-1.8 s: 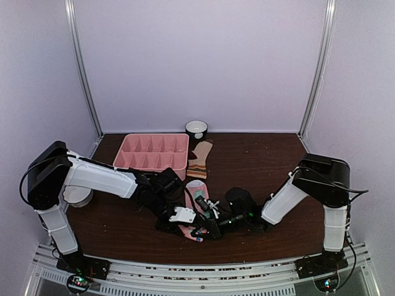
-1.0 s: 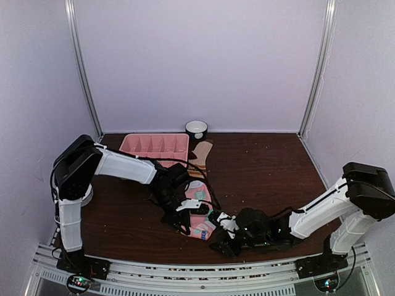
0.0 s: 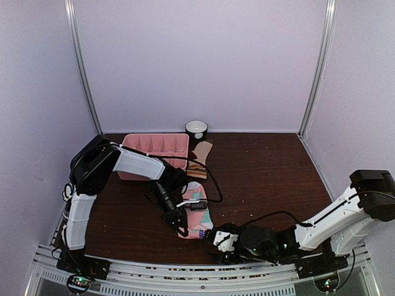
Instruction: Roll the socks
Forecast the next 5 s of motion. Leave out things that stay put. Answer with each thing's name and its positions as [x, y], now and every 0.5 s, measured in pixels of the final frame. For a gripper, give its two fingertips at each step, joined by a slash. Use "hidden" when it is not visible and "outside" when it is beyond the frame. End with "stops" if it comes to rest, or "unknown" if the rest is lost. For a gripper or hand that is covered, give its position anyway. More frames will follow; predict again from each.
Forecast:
robot's left gripper: [186, 235]/[186, 236] [186, 235]/[186, 235] [182, 230]/[179, 236] [183, 215]/[179, 226] [189, 227]/[182, 240] [191, 225]/[187, 235] [192, 229]/[191, 231] [191, 235]/[190, 236] [189, 238]/[188, 239] [185, 230]/[179, 243] [187, 220]/[181, 236]
robot's right gripper: [207, 251]/[214, 230] [191, 245]/[194, 231] [192, 234]/[193, 232] [190, 234]/[191, 233] [192, 229]/[192, 228] [191, 228]/[193, 227] [212, 235]/[216, 229] [207, 245]/[211, 233] [196, 245]/[198, 232] [196, 238]/[197, 235] [191, 234]/[192, 232]

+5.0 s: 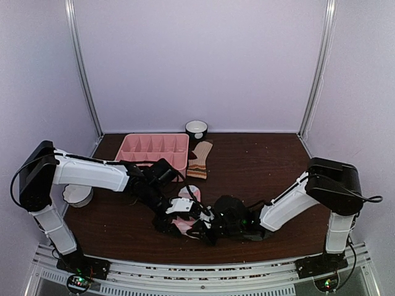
pink patterned sock: [189, 214] [188, 216] [199, 217] [200, 218] [197, 220] [194, 219] [194, 219] [197, 217] stops
robot's left gripper: [188, 220]/[181, 237] [193, 215]/[188, 231] [181, 215]/[178, 231] [197, 203]/[196, 215] [196, 203]/[196, 216] [182, 210]/[177, 225] [187, 226]/[180, 240] [189, 229]/[187, 232] [191, 224]/[191, 226] [192, 224]/[191, 226] [190, 229]/[190, 230]
robot's right gripper: [190, 234]/[191, 232] [192, 235]/[193, 234] [202, 237]/[204, 236] [201, 240]/[202, 239] [194, 240]/[195, 239] [194, 239]/[195, 239] [193, 239]/[194, 239] [196, 236]/[199, 235] [223, 236]/[231, 232] [241, 213]/[263, 202] [209, 243]/[215, 224]

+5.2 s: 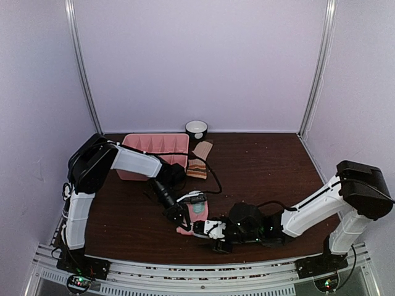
pink patterned sock: [196, 216] [195, 215] [191, 216] [186, 222] [185, 226] [196, 217] [200, 214] stops
robot's left gripper: [190, 229]/[189, 230] [190, 229]/[189, 231] [181, 222]/[176, 232] [182, 214]/[178, 227] [176, 207]/[175, 222] [180, 204]/[176, 220] [191, 213]/[185, 227] [193, 214]/[190, 221] [198, 216]/[197, 218] [197, 220]/[197, 221] [196, 225]/[195, 226]
robot's right gripper: [199, 245]/[201, 229] [198, 240]/[198, 227] [193, 231]/[193, 228] [188, 238]/[189, 235] [185, 240]/[186, 239] [203, 226]/[205, 225] [199, 223]/[201, 222] [200, 222]/[201, 222] [212, 224]/[217, 224] [220, 235]/[226, 227] [198, 237]/[203, 225]

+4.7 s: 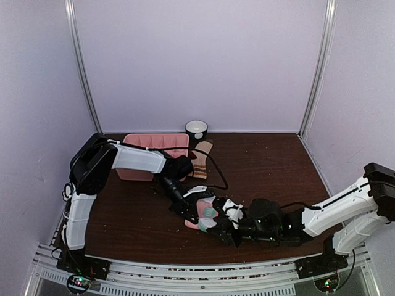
pink patterned sock: [204, 214] [201, 218] [198, 221] [194, 222] [189, 224] [194, 217] [194, 216] [195, 214] [196, 215] [200, 216] [206, 217]
robot's left gripper: [196, 223]/[196, 224] [195, 227]/[194, 228] [193, 229]/[192, 231] [187, 221]/[183, 230] [184, 210]/[181, 222] [182, 199]/[181, 211] [188, 223]/[182, 237] [188, 220]/[183, 233] [190, 213]/[186, 226] [192, 217]/[191, 223] [204, 220]/[203, 223]
robot's right gripper: [208, 231]/[214, 221] [197, 238]/[201, 225] [198, 238]/[201, 227] [198, 230]/[200, 226] [192, 233]/[194, 230] [199, 227]/[200, 225] [195, 225]/[198, 224] [195, 224]/[197, 224] [196, 224]/[198, 224] [197, 224]/[199, 224] [211, 224]/[216, 223]

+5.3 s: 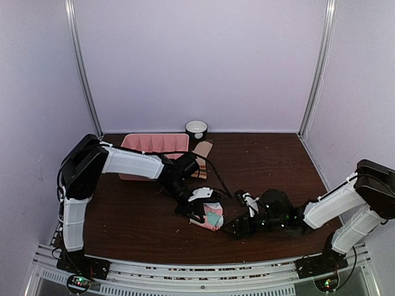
pink patterned sock: [209, 216] [204, 223] [203, 225] [199, 226] [196, 227] [192, 227] [192, 222] [193, 221] [196, 222] [196, 225] [191, 234]
robot's left gripper: [203, 221]/[202, 223] [199, 227]/[198, 229] [198, 230]/[197, 231] [195, 232]/[195, 233] [193, 232]/[192, 234] [181, 213]/[177, 222] [184, 219]/[179, 230] [189, 217]/[184, 227] [194, 220]/[193, 223] [195, 226]/[194, 228] [190, 234]/[188, 235]
robot's right gripper: [221, 228]/[235, 220] [252, 208]/[271, 204] [224, 237]/[234, 218] [198, 241]/[201, 225] [195, 239]/[197, 229] [194, 233]/[196, 228] [191, 225]/[193, 223] [192, 223]/[194, 223] [204, 223]/[209, 223] [216, 242]/[224, 230] [202, 236]/[209, 220]

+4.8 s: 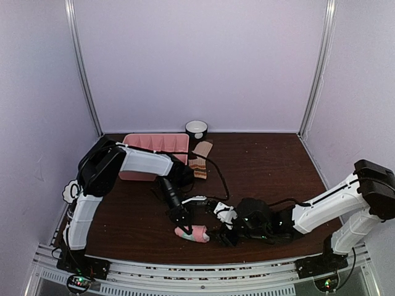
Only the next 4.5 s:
pink patterned sock: [192, 233] [189, 235] [189, 235] [188, 234] [189, 225] [187, 213] [182, 210] [177, 194] [143, 148] [131, 138]
robot's left gripper: [191, 233]/[190, 234] [189, 234]/[188, 235] [189, 234]/[188, 235] [189, 232]/[186, 236] [177, 185]/[173, 205] [180, 198]/[174, 216] [176, 202]/[172, 214] [169, 194]/[168, 196] [124, 139]/[124, 141] [113, 130]/[113, 133]
robot's right gripper: [207, 234]/[215, 219] [193, 237]/[200, 220] [193, 247]/[198, 231] [194, 241]/[196, 236] [194, 235]/[197, 231] [186, 219]/[189, 218] [180, 213]/[182, 213] [179, 211]/[190, 210] [193, 196]/[209, 189] [205, 197]/[224, 189]

